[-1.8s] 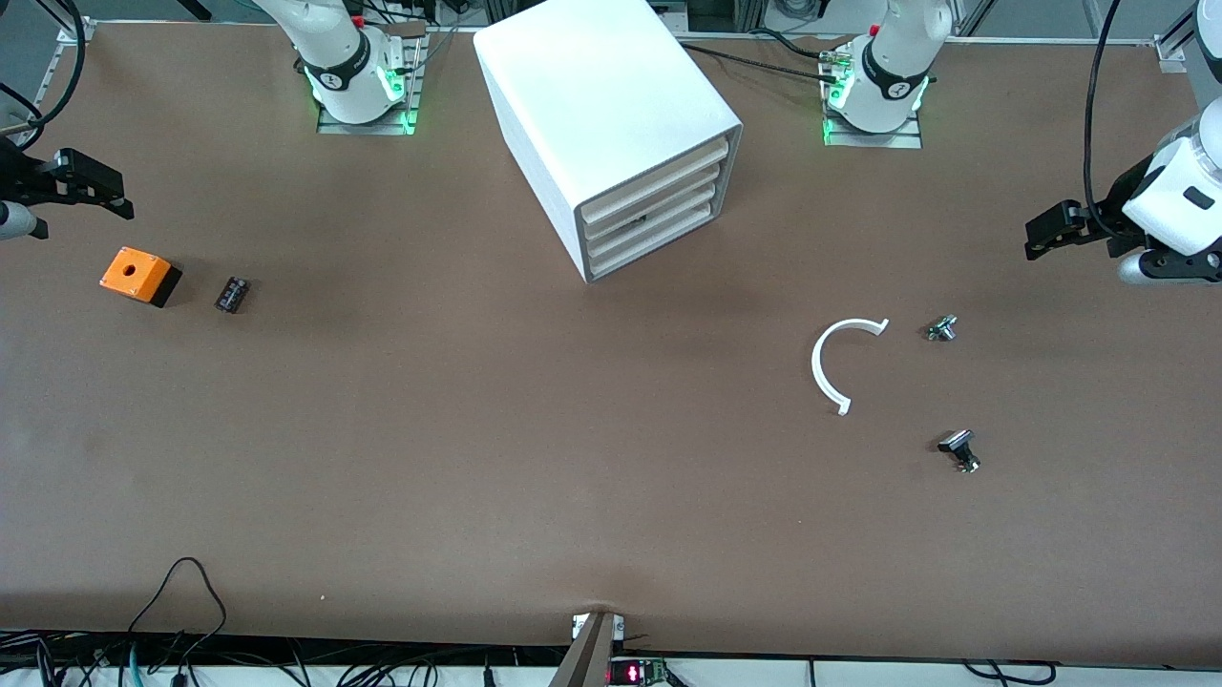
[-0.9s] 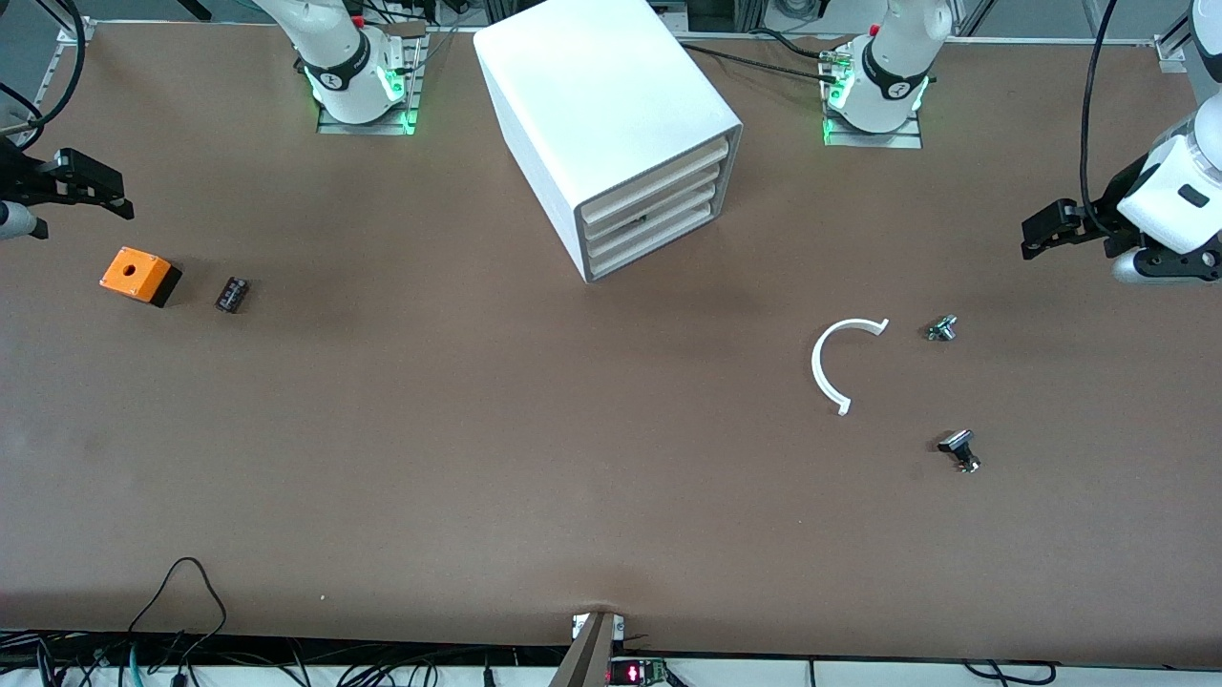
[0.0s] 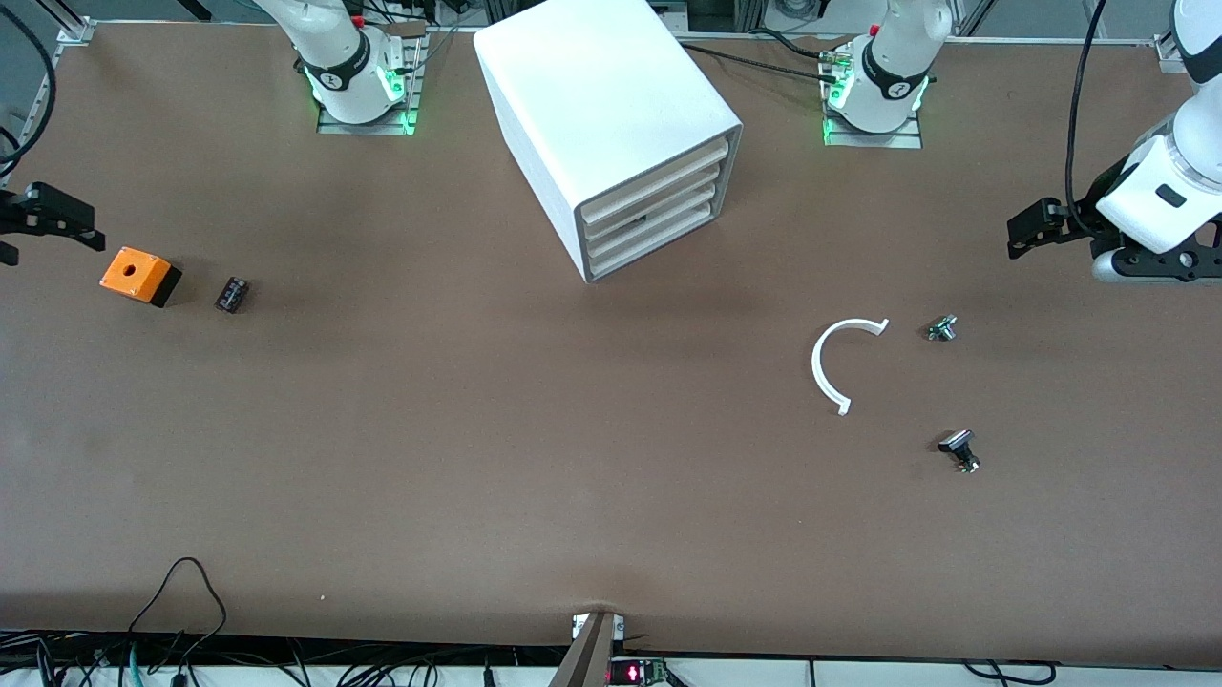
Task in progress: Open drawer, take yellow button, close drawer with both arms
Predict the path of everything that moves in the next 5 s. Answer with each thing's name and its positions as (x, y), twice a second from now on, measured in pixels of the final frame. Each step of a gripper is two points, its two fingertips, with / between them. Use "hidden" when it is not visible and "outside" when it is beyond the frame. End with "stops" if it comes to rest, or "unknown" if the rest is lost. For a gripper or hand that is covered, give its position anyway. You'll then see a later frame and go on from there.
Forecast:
white drawer: (628, 130) (628, 130) (628, 130) (628, 130) (628, 130) (628, 130) (628, 130) (628, 130) (643, 154) (665, 188) (685, 218)
yellow button with black body: hidden hidden hidden hidden hidden hidden hidden hidden (638, 187) (657, 211) (680, 239)
robot's left gripper: (1011, 252)/(1087, 253) (989, 247)/(1063, 251) (894, 249)/(951, 257) (787, 220)/(832, 229) (712, 193)/(748, 202) (682, 174)/(713, 187) (666, 160)/(694, 171) (666, 161)/(676, 165) (675, 173)/(683, 176) (707, 213)/(713, 215) (729, 244)/(736, 245)
robot's right gripper: (18, 258)/(98, 245) (10, 262)/(90, 251) (65, 285)/(139, 268) (80, 289)/(154, 268) (118, 279)/(186, 253) (161, 284)/(225, 253) (202, 307)/(263, 270) (237, 321)/(294, 277) (230, 323)/(288, 279) (248, 333)/(306, 286) (339, 320)/(390, 264)

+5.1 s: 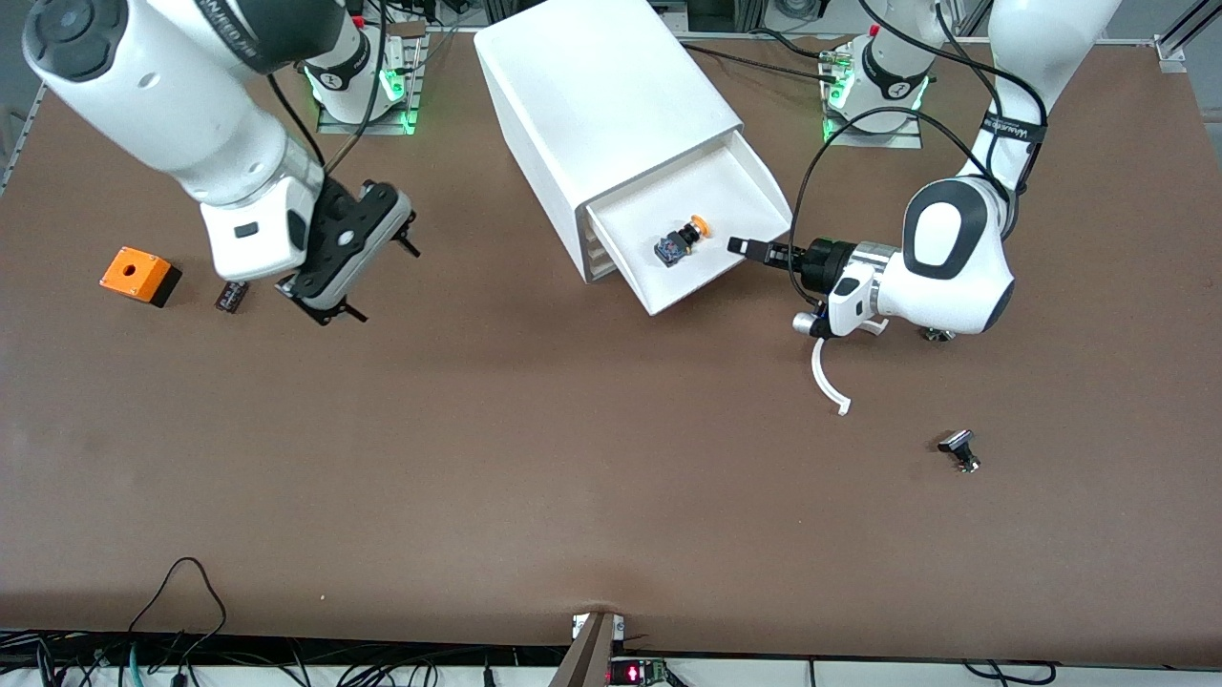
robot's left gripper: (729, 246)/(737, 247) (788, 270)/(820, 277) (899, 266)/(955, 281) (973, 254)/(1046, 268) (993, 251)/(1069, 264) stops
robot's right gripper: (359, 317)/(408, 258) (484, 292)/(507, 230) (591, 238)/(584, 184) (656, 224)/(628, 173) (663, 237)/(633, 186) (678, 261)/(649, 213) (685, 281)/(656, 234) (685, 283)/(660, 242) (688, 270)/(676, 250) (692, 271)/(679, 251) (696, 264)/(686, 242)

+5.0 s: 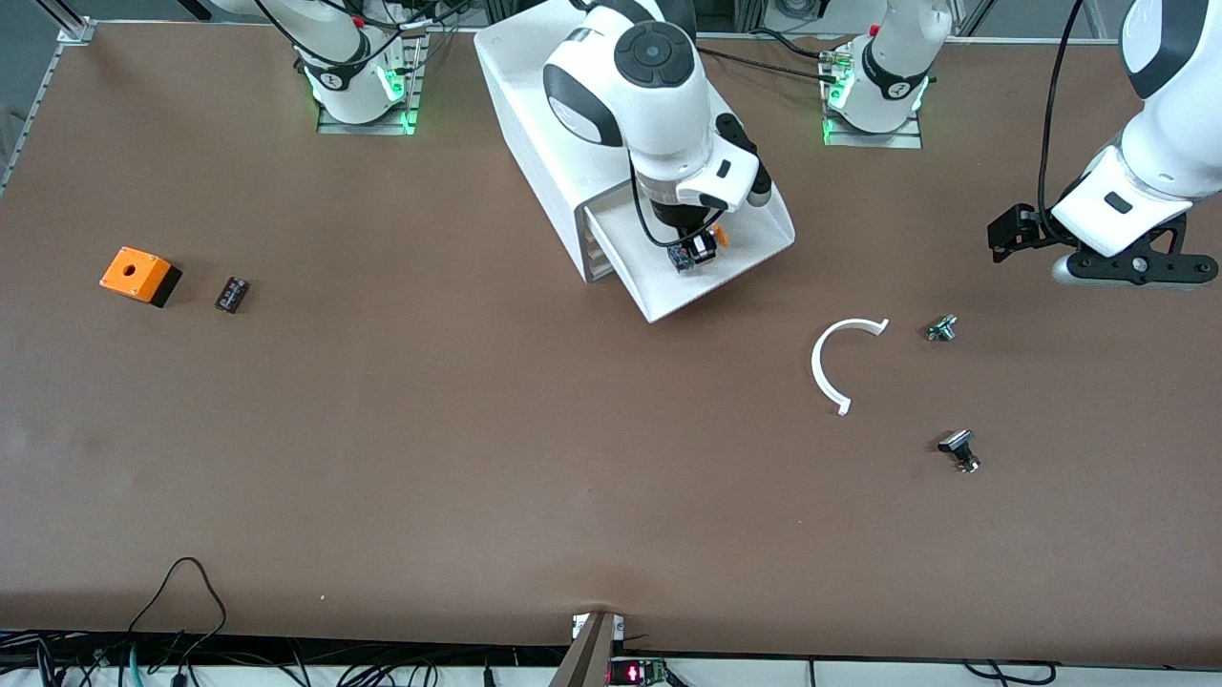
white drawer: (689, 223) (689, 223) (689, 223) (689, 223) (689, 223) (689, 223) (689, 223) (689, 223) (688, 223) (680, 215) (660, 186)
yellow button with black body: (699, 246) (672, 254) (642, 286) (602, 326) (575, 347) (535, 353) (495, 359) (436, 362) (341, 360) (286, 361) (284, 366)
robot's left gripper: (996, 257)/(1073, 260) (991, 264)/(1067, 265) (913, 303)/(975, 293) (832, 335)/(888, 319) (799, 343)/(852, 325) (784, 347)/(836, 329) (777, 346)/(828, 326) (776, 346)/(827, 326) (741, 347)/(790, 326) (704, 327)/(753, 309) (669, 277)/(718, 261)
robot's right gripper: (696, 264)/(686, 242) (646, 284)/(645, 259) (628, 305)/(633, 279) (575, 339)/(591, 315) (547, 349)/(571, 330) (527, 352)/(555, 339) (461, 340)/(491, 331) (422, 347)/(451, 336) (325, 361)/(353, 347) (242, 345)/(268, 331) (269, 358)/(292, 345)

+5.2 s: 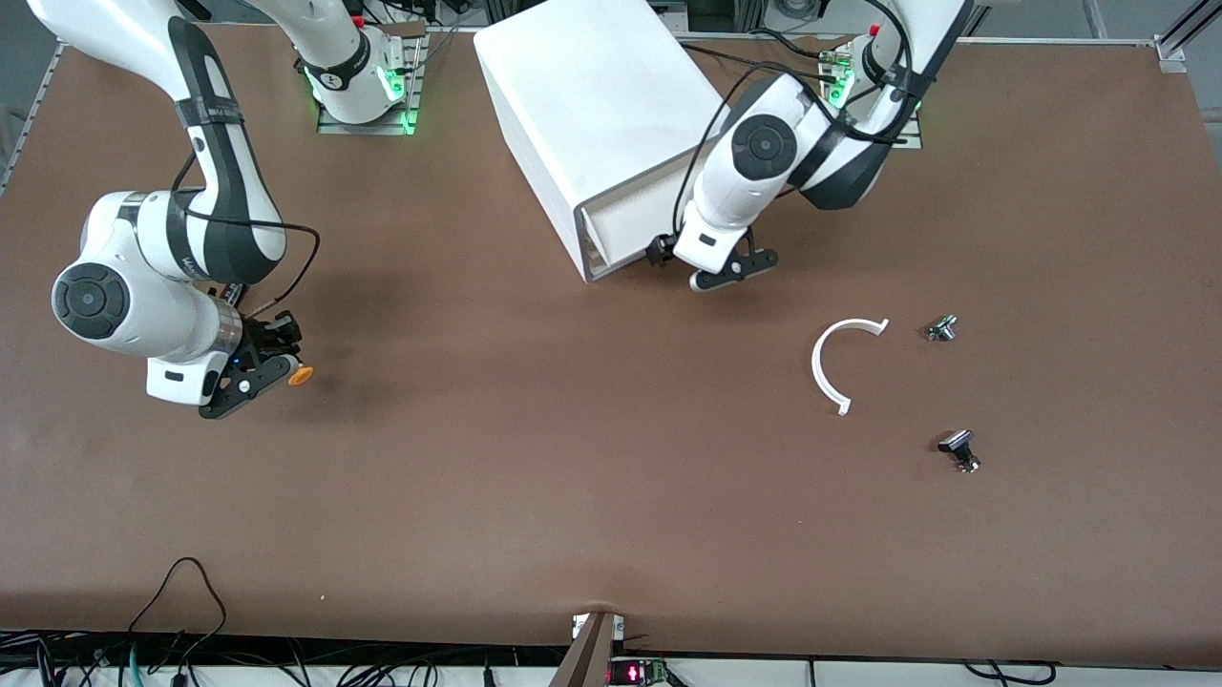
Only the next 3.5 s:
white drawer: (649, 168) (628, 133) stops
robot's left gripper: (660, 260)/(708, 244) (632, 223)/(679, 207) (627, 216)/(674, 199) (684, 273)/(730, 255) (805, 296)/(862, 283) (918, 262)/(987, 260) (953, 251)/(1025, 250) (960, 252)/(1031, 250)
robot's right gripper: (269, 361)/(291, 348) (264, 351)/(283, 338) (269, 348)/(286, 334) (231, 370)/(272, 338) (178, 388)/(229, 350) (168, 386)/(224, 350) (143, 370)/(205, 335) (70, 303)/(146, 272)

